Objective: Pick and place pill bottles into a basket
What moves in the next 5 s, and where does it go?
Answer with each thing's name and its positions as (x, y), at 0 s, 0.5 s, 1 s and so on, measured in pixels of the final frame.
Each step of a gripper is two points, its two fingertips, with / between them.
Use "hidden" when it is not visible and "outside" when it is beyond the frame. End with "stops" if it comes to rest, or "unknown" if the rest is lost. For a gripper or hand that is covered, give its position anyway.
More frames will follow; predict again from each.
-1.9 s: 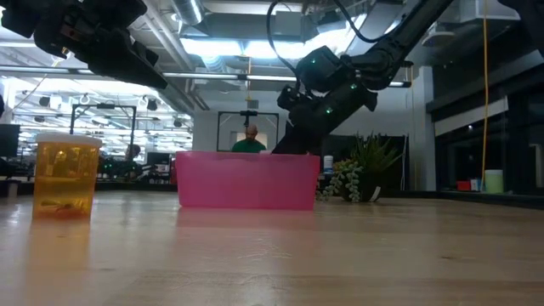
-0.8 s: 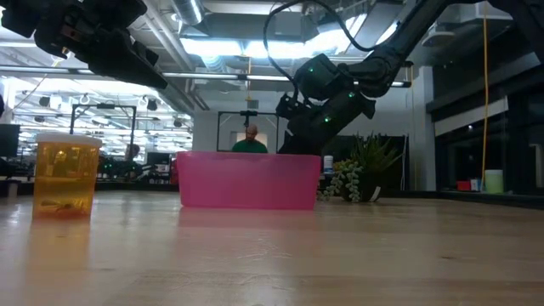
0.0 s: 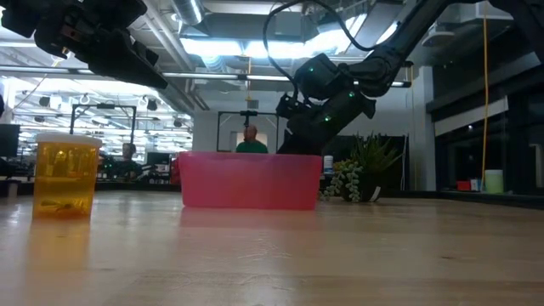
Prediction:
amber pill bottle with white cap: (65, 176) (65, 176) (65, 176) (65, 176) (64, 176) (64, 176) (64, 176) (64, 176) (64, 176) (65, 176) (105, 186)
robot's left gripper: (166, 86)/(166, 86) (166, 86)/(165, 86) (166, 86)/(165, 86) (166, 86)/(165, 86) (164, 85)/(163, 84) (168, 85)/(161, 81) (174, 75)/(151, 61) (165, 73)/(142, 48) (120, 71)/(84, 34) (69, 139)/(23, 109) (69, 139)/(25, 110)
robot's right gripper: (265, 171)/(268, 172) (266, 165)/(269, 167) (263, 135)/(265, 138) (294, 61)/(293, 65) (331, 73)/(331, 73) (345, 85)/(345, 85) (344, 83)/(344, 83) stops

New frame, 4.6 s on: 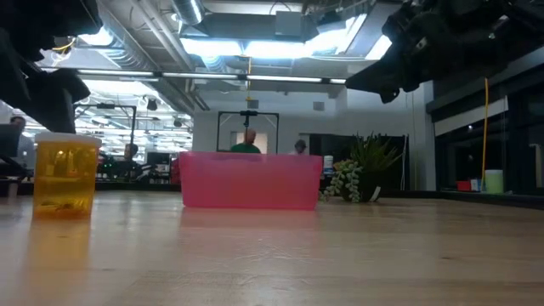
amber pill bottle with white cap: (65, 176) (111, 188) (123, 191) (103, 192) (109, 192) (108, 192) (106, 192) stops
robot's left gripper: (70, 139)/(26, 110) (72, 135)/(28, 105) (100, 129)/(66, 109) (121, 122)/(85, 116) (112, 125)/(64, 118) (110, 162)/(59, 156) (111, 170)/(56, 167) (113, 179)/(61, 179) (104, 201)/(47, 207) (109, 200)/(54, 206) (103, 207)/(50, 214)

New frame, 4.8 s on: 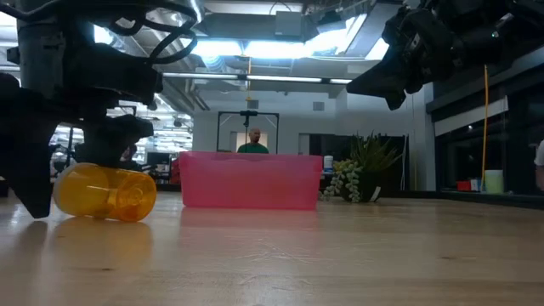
amber pill bottle with white cap: (105, 192) (99, 188) (93, 184) (101, 162) (140, 125) (180, 108) (219, 81) (248, 56) (269, 42) stops
robot's left gripper: (102, 207)/(49, 214) (106, 206)/(54, 213) (99, 207)/(55, 213) (95, 175)/(53, 177) (135, 134)/(106, 133) (179, 115)/(153, 125) (225, 79)/(205, 98) (260, 40)/(240, 63) (280, 27)/(258, 51) (282, 23)/(260, 47) (283, 21)/(260, 45)
robot's right gripper: (346, 88)/(346, 89) (347, 87)/(346, 88) (348, 89)/(347, 91) (347, 89)/(347, 90) (344, 80)/(344, 82) (345, 64)/(344, 65) (343, 45)/(342, 46) (347, 32)/(345, 37) (335, 6)/(326, 25) (303, 8)/(293, 35) (284, 16)/(275, 45)

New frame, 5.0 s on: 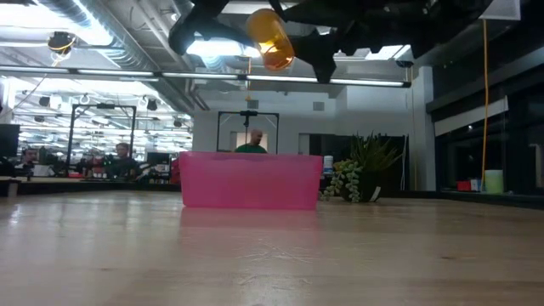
robot's left gripper: (283, 21)/(260, 45) (283, 19)/(261, 44) (281, 21)/(258, 45) (281, 22)/(258, 47) (281, 21)/(258, 46) (281, 21)/(258, 46) (280, 22)/(258, 47) (280, 22)/(257, 47) (282, 11)/(257, 43) (273, 13)/(248, 45) outside/(228, 5)
robot's right gripper: (284, 16)/(275, 45) (283, 10)/(273, 39) (264, 16)/(256, 45) (264, 13)/(253, 44) (265, 12)/(253, 42) (263, 13)/(253, 44) (263, 13)/(253, 44) (263, 16)/(254, 41) (263, 13)/(254, 38) stops

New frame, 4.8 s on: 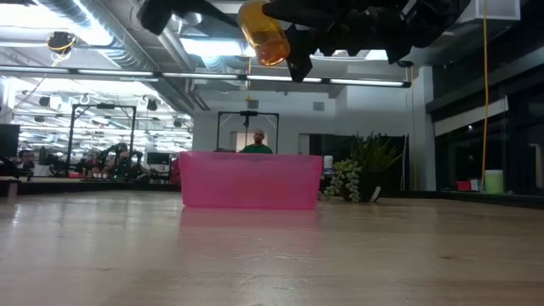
amber pill bottle with white cap: (264, 32) (261, 37) (258, 42) (255, 41) (243, 65) (230, 94) (216, 124) (223, 133) (222, 143) (221, 155) (218, 160)
robot's left gripper: outside/(239, 26) outside (183, 41)/(174, 45) (175, 49)/(168, 46) (175, 52)/(167, 47) (167, 66)/(160, 60) stops
robot's right gripper: (263, 10)/(253, 35) (260, 17)/(251, 37) (258, 22)/(251, 39) (253, 25)/(250, 37) (242, 39)/(242, 49) (231, 74)/(232, 83) (210, 113)/(214, 119) (214, 122)/(221, 126) (215, 129)/(224, 132) (211, 149)/(222, 150) (207, 156)/(219, 157)

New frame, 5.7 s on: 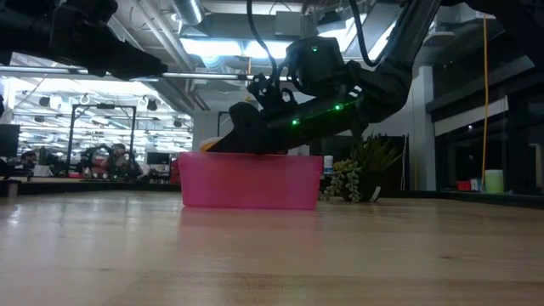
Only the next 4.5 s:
amber pill bottle with white cap: (218, 161) (218, 163) (215, 166) (213, 173) hidden hidden hidden hidden hidden hidden
robot's left gripper: (167, 69)/(161, 64) (167, 69)/(161, 64) (167, 69)/(160, 64) (167, 69)/(161, 64) (167, 69)/(161, 64) (167, 67)/(161, 62) (165, 51)/(153, 42) (152, 41)/(142, 33) (122, 18)/(121, 18) (123, 9)/(123, 9)
robot's right gripper: (208, 160)/(220, 161) (208, 160)/(219, 162) (200, 165)/(212, 166) (197, 163)/(212, 165) (199, 154)/(214, 156) (207, 89)/(219, 95) (292, 51)/(293, 59) (361, 51)/(361, 52) (453, 22)/(453, 22) outside

